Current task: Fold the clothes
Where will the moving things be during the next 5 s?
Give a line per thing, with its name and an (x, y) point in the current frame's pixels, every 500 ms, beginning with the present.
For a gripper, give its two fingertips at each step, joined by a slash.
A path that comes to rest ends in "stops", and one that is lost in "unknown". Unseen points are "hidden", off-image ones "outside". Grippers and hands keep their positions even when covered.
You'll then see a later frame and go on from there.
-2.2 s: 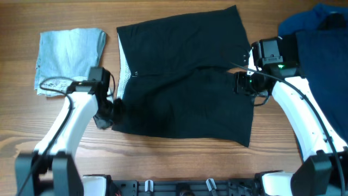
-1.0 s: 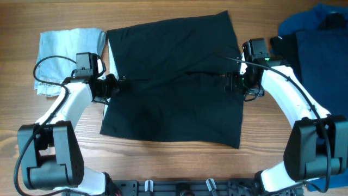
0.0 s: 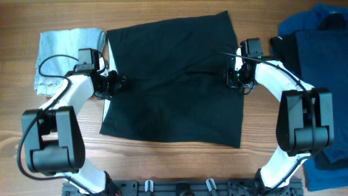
black shorts: (175, 81) (190, 80) (190, 80) (190, 80) (190, 80) (182, 82) (180, 82) stops
robot's left gripper: (120, 87)/(120, 87) (120, 88)/(120, 88) (128, 75)/(134, 72) (138, 80)/(143, 78) (135, 75)/(135, 75) (123, 80)/(123, 80) (122, 81)/(122, 81) (117, 82)/(117, 82) (111, 82)/(114, 81) (117, 95)/(123, 92) (116, 96)/(123, 93)
robot's right gripper: (231, 83)/(231, 84) (248, 81)/(250, 81) (243, 71)/(256, 72) (243, 71)/(256, 72) (243, 71)/(256, 73) (245, 68)/(254, 69) (240, 64)/(240, 64) (240, 65)/(240, 65) (239, 64)/(243, 64) (245, 69)/(249, 70) (244, 79)/(244, 79)

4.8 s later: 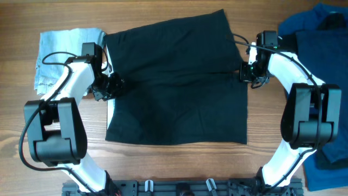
robot's left gripper: (117, 96)/(123, 93) (112, 97)/(120, 94) (119, 102)/(120, 102) (112, 104)/(112, 104) (108, 105)/(108, 105) (112, 114)/(113, 114) (119, 131)/(120, 131) (120, 136)/(120, 136) (107, 114)/(115, 107) stops
robot's right gripper: (244, 79)/(245, 79) (244, 79)/(244, 79) (243, 79)/(245, 79) (243, 79)/(245, 79) (244, 78)/(244, 78) (242, 100)/(249, 102) (236, 126)/(237, 126) (247, 127)/(248, 127) (247, 124)/(253, 129) (233, 135)/(239, 145) (234, 135)/(239, 146)

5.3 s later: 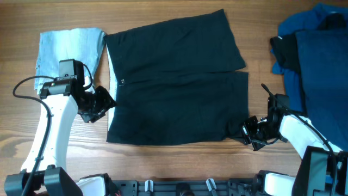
black shorts: (178, 82) (178, 82) (178, 82) (178, 82) (178, 82) (179, 77) (175, 82) (175, 81) (180, 72) (175, 70) (173, 69)
robot's left gripper: (106, 113)/(116, 104) (114, 142)/(121, 132) (111, 147)/(118, 135) (115, 143)/(115, 142) (116, 141)/(118, 137) (119, 133)/(119, 133) (113, 138)/(113, 138) (112, 132)/(112, 132) (101, 89)/(101, 88) (100, 75)/(100, 75) (104, 74)/(105, 72)
robot's right gripper: (235, 137)/(235, 137) (235, 137)/(235, 137) (235, 136)/(235, 136) (235, 135)/(235, 136) (235, 135)/(235, 135) (250, 115)/(250, 116) (258, 122)/(258, 122) (266, 96)/(267, 96) (248, 52)/(248, 52) (229, 37)/(230, 37) (217, 39)/(225, 40)

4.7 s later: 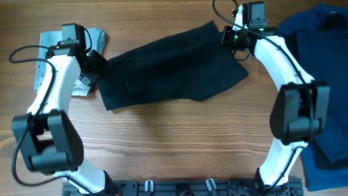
black shorts: (173, 69) (173, 69) (173, 69) (178, 71) (190, 75) stops
robot's left gripper: (102, 73)/(102, 73) (98, 71)/(109, 60) (109, 55)/(109, 55) (124, 64)/(124, 64) (123, 66)/(125, 65) (126, 62)/(126, 62) (130, 61)/(130, 61) (121, 46)/(121, 46) (123, 74)/(126, 73) stops
robot's right gripper: (223, 39)/(223, 39) (212, 19)/(233, 22) (225, 42)/(225, 42) (231, 75)/(232, 75) (249, 89)/(249, 89) (243, 47)/(243, 47) (225, 43)/(230, 43) (243, 36)/(247, 36) (239, 90)/(240, 90) (232, 75)/(232, 75) (198, 89)/(198, 89)

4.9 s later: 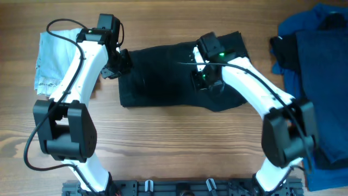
black shorts: (191, 74) (191, 74) (191, 74) (191, 74) (190, 74) (184, 70) (174, 64) stops
robot's left gripper: (122, 74)/(127, 72) (113, 82)/(125, 77) (120, 91)/(134, 85) (125, 89)/(133, 85) (131, 86)/(131, 86) (123, 69)/(124, 69) (120, 53)/(121, 53) (118, 46)/(119, 46) (120, 47)/(121, 46) stops
robot's right gripper: (198, 85)/(198, 85) (198, 92)/(198, 92) (197, 92)/(198, 92) (197, 92)/(197, 92) (197, 91)/(197, 91) (189, 77)/(189, 77) (171, 94)/(171, 94) (169, 77)/(169, 77) (158, 59)/(158, 59) (167, 49)/(168, 49) (164, 43)/(165, 43)

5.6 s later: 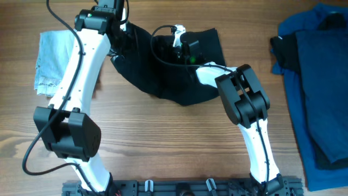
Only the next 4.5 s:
black shorts: (174, 64) (177, 64) (184, 64) (192, 65) (195, 65) (199, 65) stops
robot's left gripper: (129, 48)/(129, 48) (129, 42)/(129, 42) (151, 39)/(151, 39) (182, 41)/(182, 41) (195, 47)/(195, 47) (207, 53)/(228, 57) (192, 32)/(192, 32) (190, 46)/(190, 46) (194, 24)/(194, 24) (191, 37)/(191, 37)
robot's right gripper: (160, 44)/(160, 44) (230, 61)/(230, 61) (230, 84)/(230, 84) (229, 87)/(229, 87) (231, 84)/(231, 84) (237, 82)/(239, 83) (231, 68)/(232, 68) (225, 102)/(225, 102) (226, 68)/(226, 68) (221, 88)/(221, 88)

